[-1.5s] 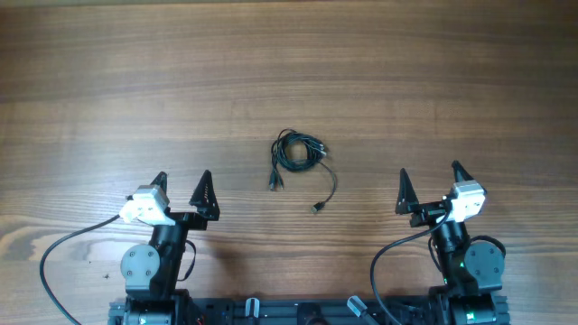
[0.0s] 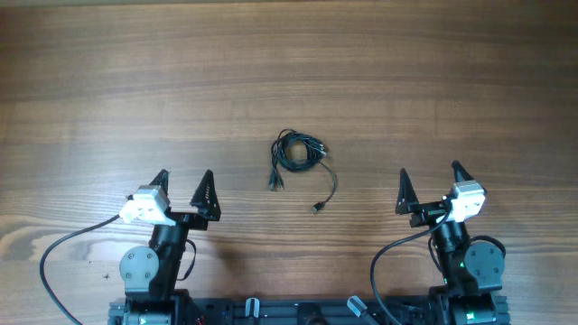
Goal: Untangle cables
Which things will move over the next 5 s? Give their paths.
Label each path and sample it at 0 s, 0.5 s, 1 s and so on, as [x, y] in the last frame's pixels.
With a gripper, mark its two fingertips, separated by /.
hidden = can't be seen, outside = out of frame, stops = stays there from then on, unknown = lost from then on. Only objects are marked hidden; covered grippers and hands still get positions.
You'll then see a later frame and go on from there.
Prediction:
tangled black cables: [301, 162] [301, 162] [301, 162] [301, 162] [301, 162] [304, 167] [330, 169] [343, 169] [342, 172] [336, 174] [342, 179]
robot's left gripper: [167, 171]/[209, 171] [170, 175]/[209, 172] [168, 169]/[210, 155] [171, 133]/[215, 125] [252, 143]/[282, 144] [286, 156]/[286, 156] [314, 153]/[315, 153] [331, 159]/[333, 159] [307, 159]/[307, 159] [320, 166]/[320, 166] [335, 170]/[335, 170]
robot's right gripper: [403, 170]/[452, 163] [399, 173]/[445, 169] [402, 162]/[449, 161] [397, 150]/[444, 146] [394, 151]/[439, 149] [394, 151]/[439, 150] [366, 157]/[392, 154] [362, 172]/[369, 171] [413, 184]/[422, 189] [360, 161]/[385, 163] [357, 167]/[358, 167]

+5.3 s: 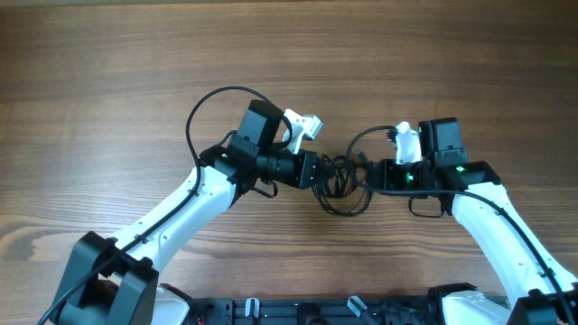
tangled black cables: [342, 182] [337, 184] [338, 187] [336, 182] [335, 178] [335, 176] [334, 174] [321, 179] [312, 185] [303, 191] [304, 201]
robot's left gripper: [332, 172]/[332, 172] [323, 170]/[323, 170] [327, 174]/[327, 174] [328, 167]/[328, 167] [322, 161]/[323, 161] [322, 159]/[322, 159] [322, 159]/[322, 159] [291, 151]/[291, 151] [266, 135]/[266, 135] [291, 168]/[291, 168] [305, 176]/[305, 177]
robot's right gripper: [370, 177]/[376, 177] [387, 168]/[406, 174] [354, 173]/[368, 169] [354, 178]/[363, 175] [351, 184]/[362, 182] [339, 200]/[351, 196] [327, 222]/[333, 219] [374, 204]/[379, 207] [393, 210]/[400, 215] [326, 184]/[351, 183] [325, 169]/[350, 173]

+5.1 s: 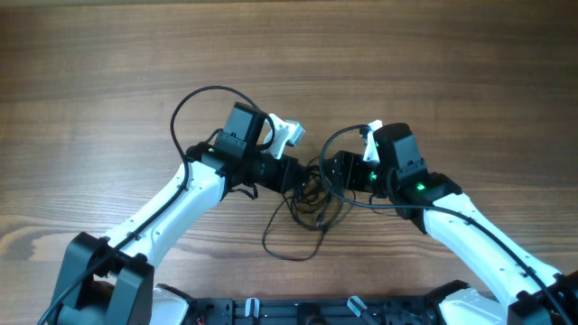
robot's left gripper: [307, 177]/[308, 177] [317, 175]/[317, 175] [314, 172]/[316, 173] [315, 167]/[318, 168] [281, 169]/[296, 172] [277, 184]/[289, 186] [267, 181]/[279, 182] [261, 177]/[275, 176] stops
robot's right gripper: [324, 165]/[348, 170] [325, 176]/[337, 179] [322, 183]/[333, 186] [323, 190]/[335, 192] [330, 186]/[345, 190] [321, 174]/[338, 176] [323, 181]/[349, 172] [322, 187]/[343, 163] [307, 170]/[321, 152] [304, 180]/[320, 159] [303, 180]/[318, 155]

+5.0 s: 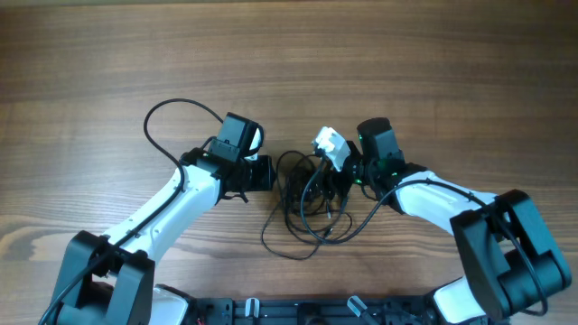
tangled black cables: [306, 200] [306, 200] [306, 200] [304, 203] [303, 204] [294, 196] [283, 188] [278, 180] [280, 171] [279, 167] [277, 168]
robot's left gripper: [261, 177]/[275, 176] [261, 177]/[275, 176] [261, 177]/[275, 176] [262, 177]/[275, 176] [262, 177]/[275, 176] [262, 177]/[275, 176] [262, 178]/[276, 177] [265, 176]/[279, 175] [265, 173]/[279, 172] [272, 168]/[279, 167] [270, 160]/[270, 160]
robot's right gripper: [303, 180]/[318, 155] [304, 176]/[316, 154] [303, 175]/[316, 154] [301, 175]/[309, 161] [297, 183]/[308, 160] [294, 186]/[304, 164] [294, 163]/[294, 162] [298, 159]/[299, 159] [302, 148]/[302, 148] [293, 148]/[293, 147] [290, 152]/[290, 152]

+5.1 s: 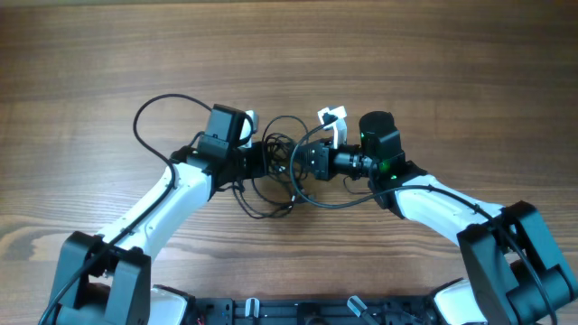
tangled black cables: [276, 168] [269, 174] [277, 178] [280, 182] [285, 182] [282, 185] [273, 186] stops
robot's left gripper: [267, 161]/[267, 161] [256, 162]/[256, 162] [272, 169]/[272, 169] [274, 170]/[274, 170] [259, 164]/[259, 164] [259, 165]/[259, 165] [259, 167]/[262, 167] [253, 170]/[267, 167] [259, 173]/[272, 161] [260, 170]/[271, 158] [263, 166]/[267, 161]
robot's right gripper: [290, 153]/[290, 153] [320, 165]/[334, 166] [295, 170]/[309, 156] [303, 171]/[304, 170] [323, 179]/[324, 179] [320, 184]/[320, 183] [289, 180]/[290, 178] [286, 186]/[286, 184] stops

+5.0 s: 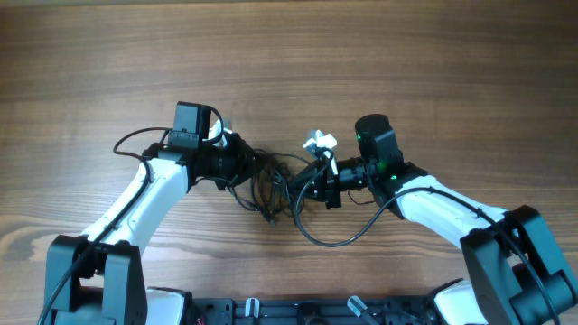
robot's left gripper: [263, 166]/[267, 161] [263, 171]/[268, 163] [261, 165]/[261, 165] [191, 172]/[191, 172] [212, 172]/[227, 149] [261, 179]/[282, 169] [258, 179]/[280, 170] stops
robot's right gripper: [285, 188]/[285, 188] [285, 189]/[285, 189] [286, 193]/[286, 193] [287, 194]/[287, 194] [286, 195]/[286, 195] [295, 188]/[299, 185] [314, 183]/[322, 182] [300, 173]/[301, 173] [291, 165]/[293, 164] [325, 175]/[336, 174] [321, 165]/[337, 162]

